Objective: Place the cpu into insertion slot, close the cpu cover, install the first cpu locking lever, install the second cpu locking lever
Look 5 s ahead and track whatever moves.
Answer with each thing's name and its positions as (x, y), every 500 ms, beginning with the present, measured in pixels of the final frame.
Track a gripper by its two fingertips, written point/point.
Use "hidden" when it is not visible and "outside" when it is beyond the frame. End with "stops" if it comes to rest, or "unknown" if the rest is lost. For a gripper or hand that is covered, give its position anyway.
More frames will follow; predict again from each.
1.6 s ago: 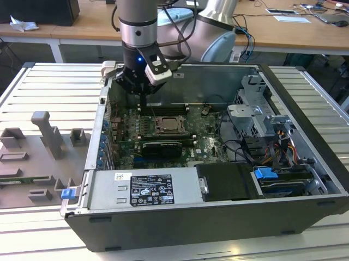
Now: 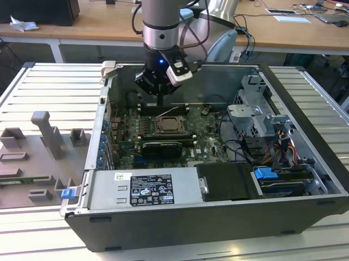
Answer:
gripper: (161, 105)/(161, 105) (166, 105)/(166, 105) (167, 106)/(167, 106) (170, 108)/(170, 108) (171, 109)/(171, 109) (173, 110)/(173, 110) (174, 112)/(173, 112) stops

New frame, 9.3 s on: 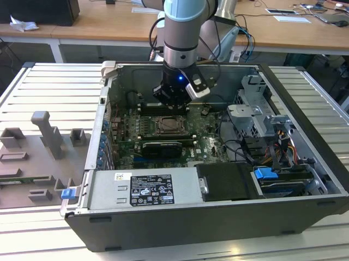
gripper: (175, 115)/(175, 115) (175, 115)/(175, 115) (175, 116)/(175, 116) (175, 114)/(175, 114) (176, 108)/(175, 108) (176, 107)/(176, 107) (177, 113)/(176, 113) (177, 116)/(177, 116) (177, 117)/(177, 117) (177, 119)/(177, 119) (178, 122)/(178, 122)

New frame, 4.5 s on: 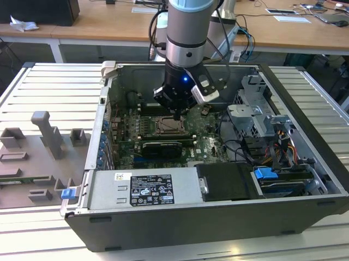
metal CPU locking lever: (170, 128) (170, 128) (170, 128) (170, 128) (170, 128) (169, 129) (168, 131) (168, 132) stops
gripper: (177, 119)/(177, 119) (178, 122)/(178, 122) (176, 125)/(176, 125) (174, 127)/(173, 127) (169, 128)/(169, 128) (164, 129)/(164, 129) (163, 133)/(163, 133) (161, 134)/(161, 134) (159, 135)/(159, 135) stops

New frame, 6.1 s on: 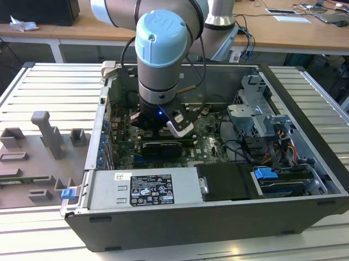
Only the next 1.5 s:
gripper: (156, 134)/(156, 135) (156, 134)/(155, 134) (156, 130)/(155, 131) (155, 127)/(155, 127)

